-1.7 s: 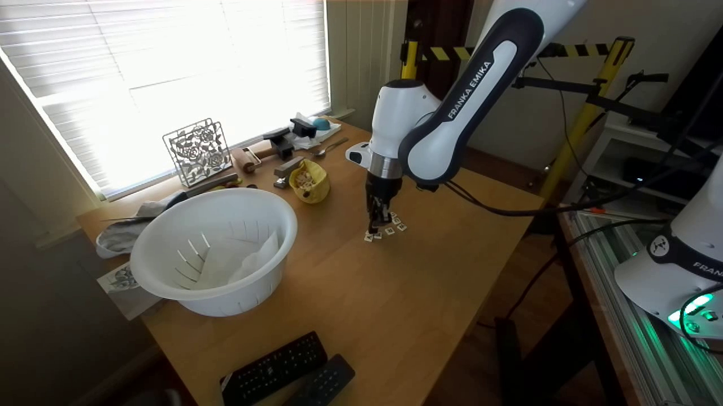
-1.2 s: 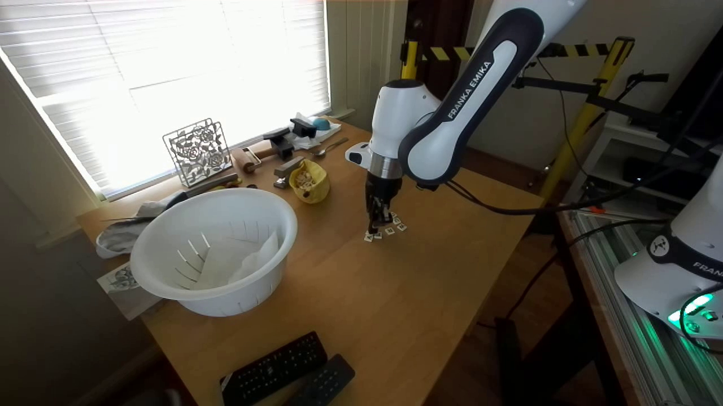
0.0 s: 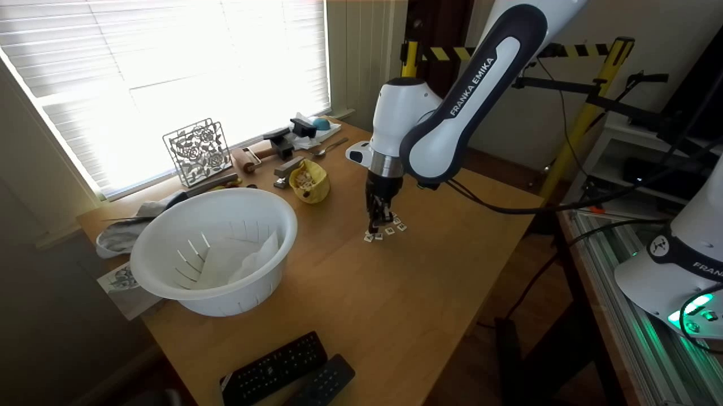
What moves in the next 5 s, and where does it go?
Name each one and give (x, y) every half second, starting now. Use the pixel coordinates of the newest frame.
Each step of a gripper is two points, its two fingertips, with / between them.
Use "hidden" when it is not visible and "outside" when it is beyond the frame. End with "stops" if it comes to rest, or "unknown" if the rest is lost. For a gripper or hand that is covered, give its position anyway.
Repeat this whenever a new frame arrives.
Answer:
white letter tile: (377, 236) (377, 236) (377, 236) (377, 236) (380, 234) (385, 230) (390, 226) stops
gripper: (373, 231)/(373, 232) (378, 231)/(378, 231) (385, 235)/(385, 236) (382, 235)/(382, 235) (383, 235)/(383, 235) (390, 229)/(390, 229) (395, 223)/(396, 223) (386, 206)/(386, 206) (385, 208)/(385, 208) (383, 216)/(382, 216) (376, 217)/(376, 217)

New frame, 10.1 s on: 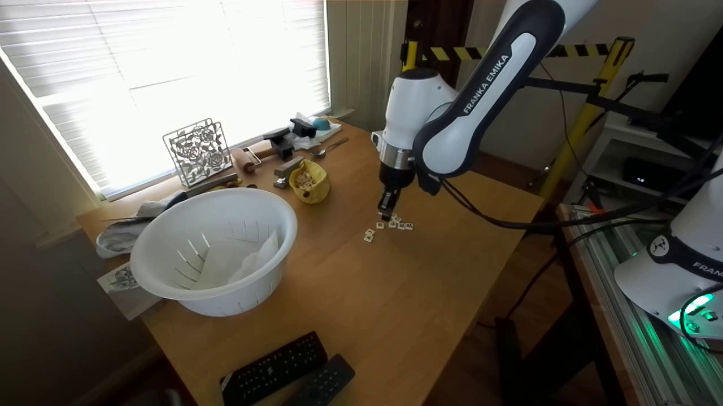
gripper: (386, 219)/(386, 220) (385, 222)/(384, 222) (381, 223)/(381, 223) (380, 223)/(380, 223) (379, 223)/(379, 224) (376, 224)/(376, 224) (374, 225)/(374, 226) (373, 227)/(373, 227) (373, 227)/(373, 227) (366, 220)/(366, 220) (369, 233)/(369, 233)

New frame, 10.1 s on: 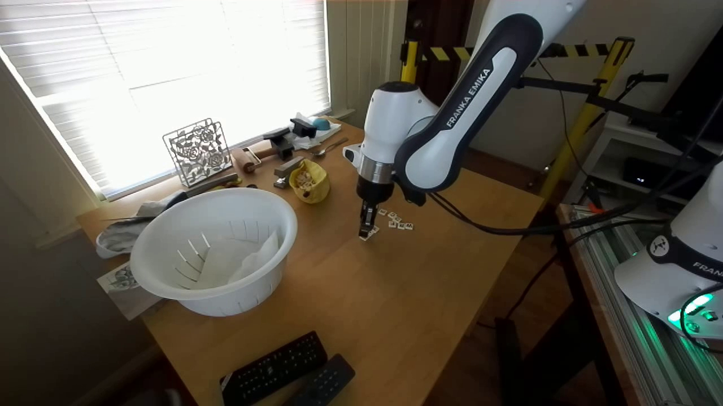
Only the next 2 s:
gripper: (363, 235)/(363, 235) (361, 228)/(361, 228) (369, 212)/(364, 224) (379, 199)/(367, 219) (384, 193)/(370, 213)

